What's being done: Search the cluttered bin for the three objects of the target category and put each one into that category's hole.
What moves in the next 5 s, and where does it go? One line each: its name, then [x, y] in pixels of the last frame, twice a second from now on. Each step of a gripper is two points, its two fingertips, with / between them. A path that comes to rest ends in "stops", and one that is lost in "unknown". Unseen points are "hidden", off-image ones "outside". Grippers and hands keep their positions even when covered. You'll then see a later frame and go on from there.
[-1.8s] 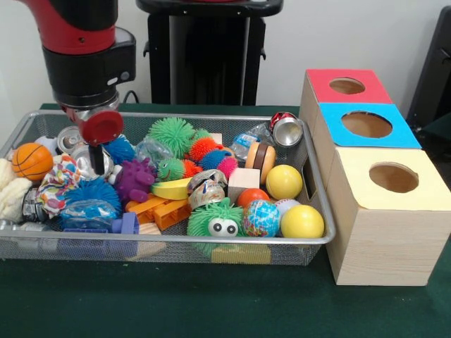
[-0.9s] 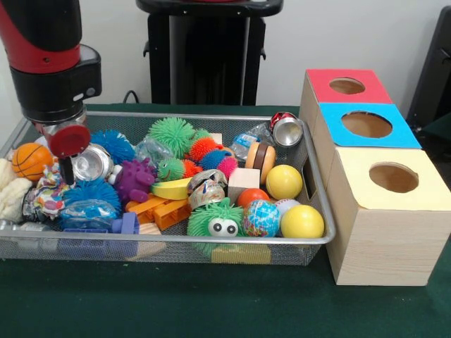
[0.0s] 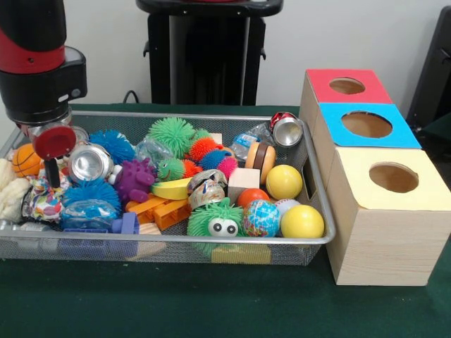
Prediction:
blue puffer ball with eyes: [92, 199] [92, 200] [97, 202] [95, 203] [96, 203] [99, 204] [103, 207] [106, 208] [111, 209] stops
crushed plastic bottle: [89, 214] [90, 215] [96, 217] [107, 219] [110, 219] [118, 218] [133, 216] [145, 214] [159, 207] [194, 204] [210, 203]
green puffer ball with eyes: [216, 225] [216, 225] [216, 225] [216, 225] [216, 225] [216, 225] [216, 225] [216, 225] [217, 224] [227, 220] [243, 220]
blue globe ball: [261, 219] [261, 219] [261, 219] [261, 219] [261, 219] [261, 219] [261, 219] [261, 219] [261, 219] [263, 217] [272, 205]
gripper: [50, 183]/[50, 183] [53, 187]/[53, 187] [73, 227]/[73, 227] [69, 243]/[69, 243] [70, 243]/[70, 243] [80, 243]/[80, 243] [94, 244]/[94, 244] [110, 243]/[110, 243] [127, 244]/[127, 244] [164, 247]/[164, 247] [186, 246]/[186, 246]

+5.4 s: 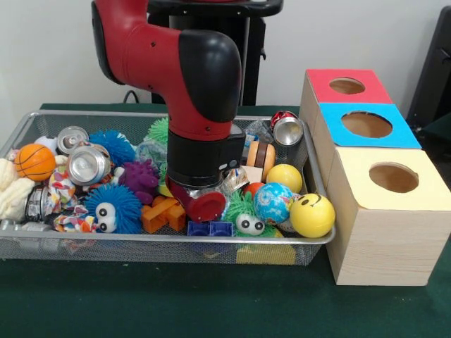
crushed plastic bottle: [212, 203] [203, 204] [196, 204] stops
crushed silver can: [89, 165] [89, 165] [89, 165] [89, 165] [89, 165] [93, 167] [91, 166] [91, 166] [84, 181] [82, 184] [82, 185]
gripper: [188, 245]/[188, 245] [182, 240]/[182, 240] [155, 203]/[155, 203] [97, 160]/[97, 160] [71, 147]/[71, 147] [76, 155]/[76, 155] [57, 149]/[57, 149] [73, 159]/[73, 159] [83, 181]/[83, 181] stops

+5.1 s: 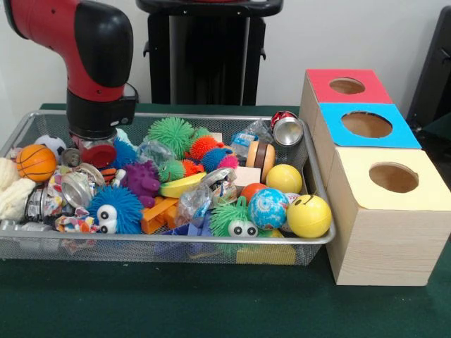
striped tiger toy: [108, 178] [117, 188] [123, 193] [125, 195] [137, 195] [156, 190] [163, 188] [159, 185] [155, 179] [138, 186] [138, 185]
blue puffer ball with eyes: [116, 211] [123, 220] [130, 228] [133, 229] [139, 231] [145, 225] [151, 223] [161, 221] [172, 216] [137, 225] [136, 226]
crushed plastic bottle: [194, 204] [196, 203] [190, 203] [190, 203] [187, 202] [187, 202] [191, 201] [197, 200] [204, 201] [199, 205] [200, 205]
crushed silver can: [82, 185] [82, 193] [88, 201] [90, 205] [94, 206] [101, 208] [97, 212] [97, 211] [97, 211] [94, 210] [93, 210]
small orange basketball: [37, 162] [48, 163] [55, 165] [56, 165] [58, 165] [58, 165] [55, 163] [60, 163] stops
purple spiky toy: [141, 182] [147, 185] [154, 187] [156, 187] [160, 186] [169, 180] [171, 178] [172, 179] [173, 181] [167, 187] [167, 187]
gripper: [84, 185]/[84, 185] [99, 197]/[99, 197] [105, 205]/[105, 205] [106, 207]/[106, 207] [118, 210]/[118, 210] [135, 210]/[135, 210] [144, 213]/[144, 213] [157, 214]/[157, 214] [179, 208]/[179, 208] [211, 205]/[211, 205] [220, 206]/[220, 206]

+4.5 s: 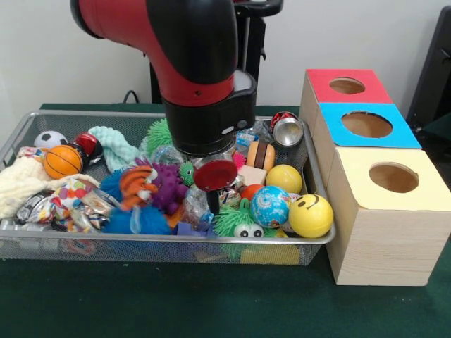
gripper: [212, 205]/[212, 205] [220, 206]/[220, 206] [217, 204]/[217, 204] [164, 174]/[164, 174] [66, 99]/[66, 99] outside [21, 70]/[21, 70] [60, 82]/[60, 82] [73, 89]/[73, 89] [86, 111]/[86, 111] [93, 117]/[93, 117]

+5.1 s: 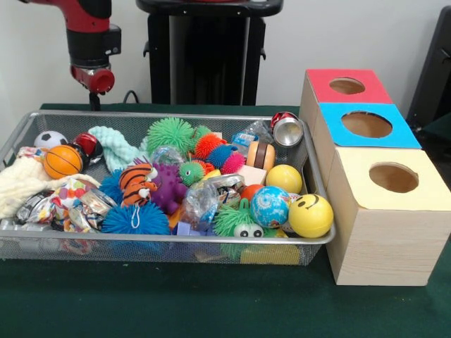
gripper: [93, 117]/[93, 117] [93, 117]/[93, 117] [93, 118]/[93, 118] [93, 119]/[93, 119] [102, 119]/[102, 119] [105, 100]/[105, 100] [100, 80]/[100, 80] [92, 86]/[92, 86] [98, 91]/[98, 91] [99, 139]/[99, 139] [63, 187]/[63, 187]

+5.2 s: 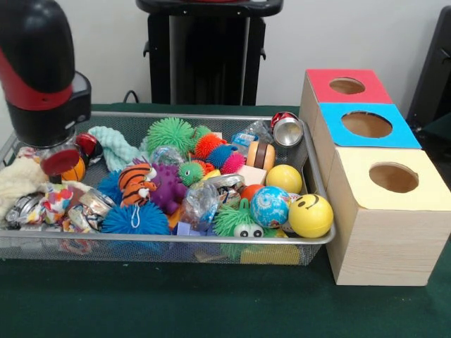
striped tiger toy: [137, 184] [137, 184] [139, 184] [139, 181] [137, 171] [136, 183] stops
gripper: [56, 186]/[56, 186] [50, 183]/[50, 183] [89, 188]/[89, 188] [117, 187]/[117, 187] [115, 162]/[115, 162] [111, 142]/[110, 141] [117, 161]/[104, 147] [119, 171]/[106, 157] [113, 161]/[101, 147] [111, 149]/[100, 136] [114, 152]/[104, 139]

